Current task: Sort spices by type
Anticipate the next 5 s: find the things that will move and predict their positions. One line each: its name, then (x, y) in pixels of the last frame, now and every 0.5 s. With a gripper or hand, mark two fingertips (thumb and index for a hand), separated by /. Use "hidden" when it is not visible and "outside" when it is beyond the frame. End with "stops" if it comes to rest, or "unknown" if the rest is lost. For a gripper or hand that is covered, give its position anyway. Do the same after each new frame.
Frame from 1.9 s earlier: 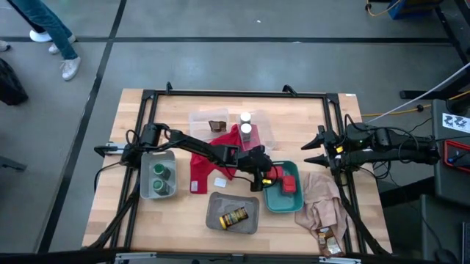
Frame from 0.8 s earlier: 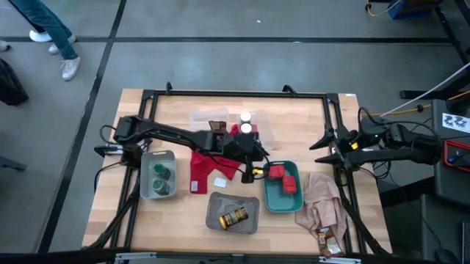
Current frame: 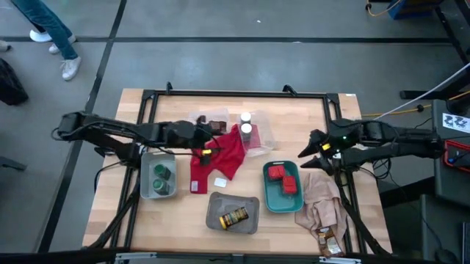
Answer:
robot's left gripper: (225, 136)/(226, 149) (214, 137)/(215, 149) stops
robot's right gripper: (301, 167)/(299, 157) (306, 198)/(304, 189) (327, 230)/(327, 220) (330, 246)/(329, 234) (327, 240)/(327, 228) (324, 238)/(323, 226) (323, 237)/(322, 225) (321, 233)/(320, 220) stops

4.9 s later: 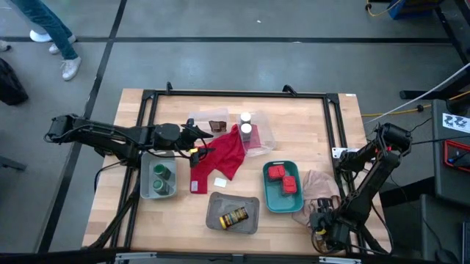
brown spice packet: (327, 241) (327, 241) (326, 240) (325, 239) (322, 237) (316, 230) (311, 224) (298, 210) (275, 182) (256, 154) (239, 130)
robot's right gripper: (321, 235)/(319, 222) (321, 233)/(319, 224) (320, 229)/(320, 228) (321, 230)/(321, 230) (322, 230)/(322, 230) (321, 222)/(321, 222) (318, 215)/(318, 215) (301, 198)/(301, 198) (280, 176)/(280, 176) (260, 147)/(260, 147) (248, 125)/(248, 125)

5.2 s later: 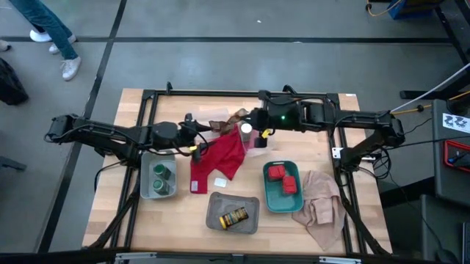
brown spice packet: (232, 122) (225, 115) (219, 114) (217, 114) (215, 115) (213, 115) (210, 115) (219, 118) (218, 121) (211, 125) (203, 128)
robot's left gripper: (214, 130)/(217, 142) (215, 121)/(219, 134) (214, 114)/(219, 129) (216, 113)/(219, 121) (217, 117)/(217, 117) (216, 116)/(216, 116) (211, 114)/(211, 114) (217, 114)/(217, 114) (218, 127)/(218, 127) (197, 129)/(197, 129) (194, 129)/(194, 129)
robot's right gripper: (242, 119)/(242, 119) (235, 112)/(235, 112) (230, 109)/(230, 109) (225, 112)/(225, 112) (225, 112)/(225, 112) (224, 115)/(226, 109) (251, 111)/(253, 101) (281, 123)/(283, 114) (296, 132)/(297, 125) (300, 138)/(301, 132) (296, 142)/(297, 137)

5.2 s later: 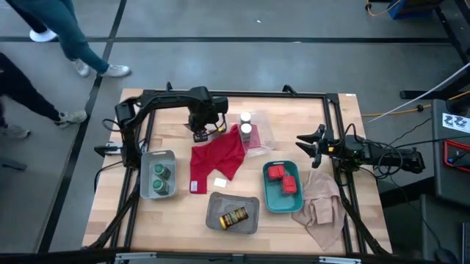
passerby's hand: outside outside outside (147, 58)/(144, 65) (186, 41)/(182, 47) (233, 36)/(229, 43) (281, 23)/(276, 30) (308, 23)/(302, 30) (353, 42)/(345, 47) (419, 60)/(411, 66) (468, 79)/(460, 86)
robot's left gripper: (194, 129)/(194, 129) (199, 128)/(199, 128) (199, 127)/(200, 131) (196, 125)/(197, 129) (196, 112)/(197, 117) (184, 117)/(186, 122) (185, 128)/(186, 132) (181, 130)/(182, 134) (184, 131)/(185, 136) (185, 136)/(186, 141) (187, 139)/(187, 144)

